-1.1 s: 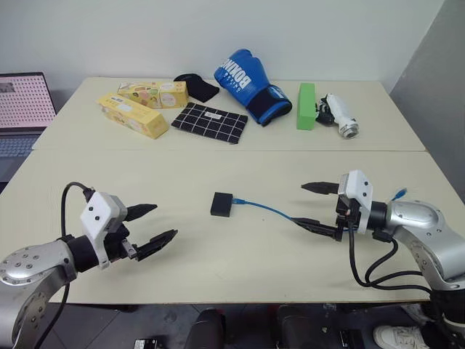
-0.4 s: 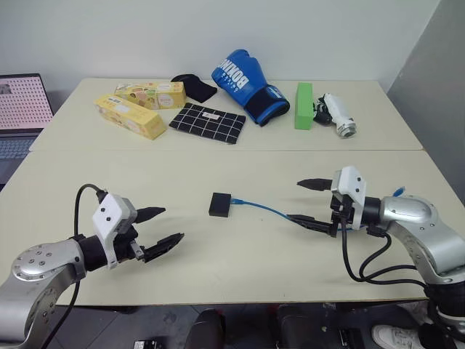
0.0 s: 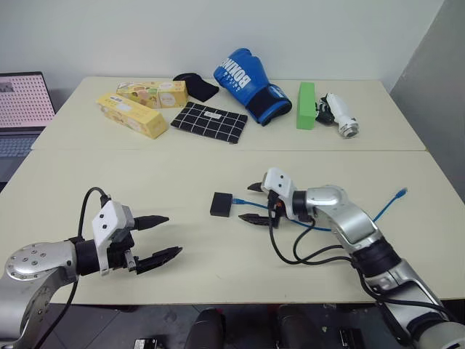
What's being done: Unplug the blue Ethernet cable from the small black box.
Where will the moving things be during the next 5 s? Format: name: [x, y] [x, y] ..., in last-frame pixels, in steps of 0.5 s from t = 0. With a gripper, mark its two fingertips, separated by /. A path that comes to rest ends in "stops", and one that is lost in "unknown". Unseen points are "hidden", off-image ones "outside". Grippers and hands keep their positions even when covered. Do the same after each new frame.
small black box: [222, 204] [221, 205] [219, 207] [214, 196] [209, 197] [214, 202] [221, 208] [229, 215] [230, 221] stops
blue Ethernet cable: [323, 222] [321, 222] [320, 222] [317, 209] [315, 209] [318, 211] [322, 215] [327, 216] [331, 213] [331, 213] [329, 222]
left gripper: [169, 219]/[182, 248] [173, 217]/[185, 248] [174, 213]/[186, 244] [196, 198]/[211, 214] [205, 197]/[215, 208] [211, 205]/[216, 211] [219, 211]/[222, 217] [225, 217]/[227, 223] [226, 222]/[227, 228] stops
right gripper: [247, 188]/[238, 216] [241, 195]/[236, 214] [237, 201]/[235, 207] [231, 183]/[232, 188] [227, 182]/[227, 188] [238, 185]/[238, 199] [251, 189]/[251, 213] [253, 196]/[251, 220] [244, 205]/[240, 225] [244, 211]/[242, 220] [243, 214]/[242, 220]

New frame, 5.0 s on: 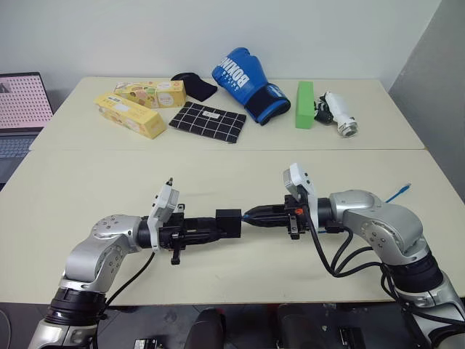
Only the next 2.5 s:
small black box: [228, 223] [218, 221] [212, 215] [188, 190] [149, 167] [147, 180]
blue Ethernet cable: [329, 222] [341, 232] [352, 221] [360, 216] stops
left gripper: [225, 225]/[226, 230] [215, 222]/[217, 228] [209, 217]/[212, 222] [186, 192]/[190, 196] [147, 169]/[155, 171] [144, 181]/[154, 182]
right gripper: [243, 214]/[242, 220] [264, 214]/[264, 220] [284, 176]/[284, 179] [279, 166]/[276, 177] [246, 170]/[239, 192] [240, 171]/[233, 193]

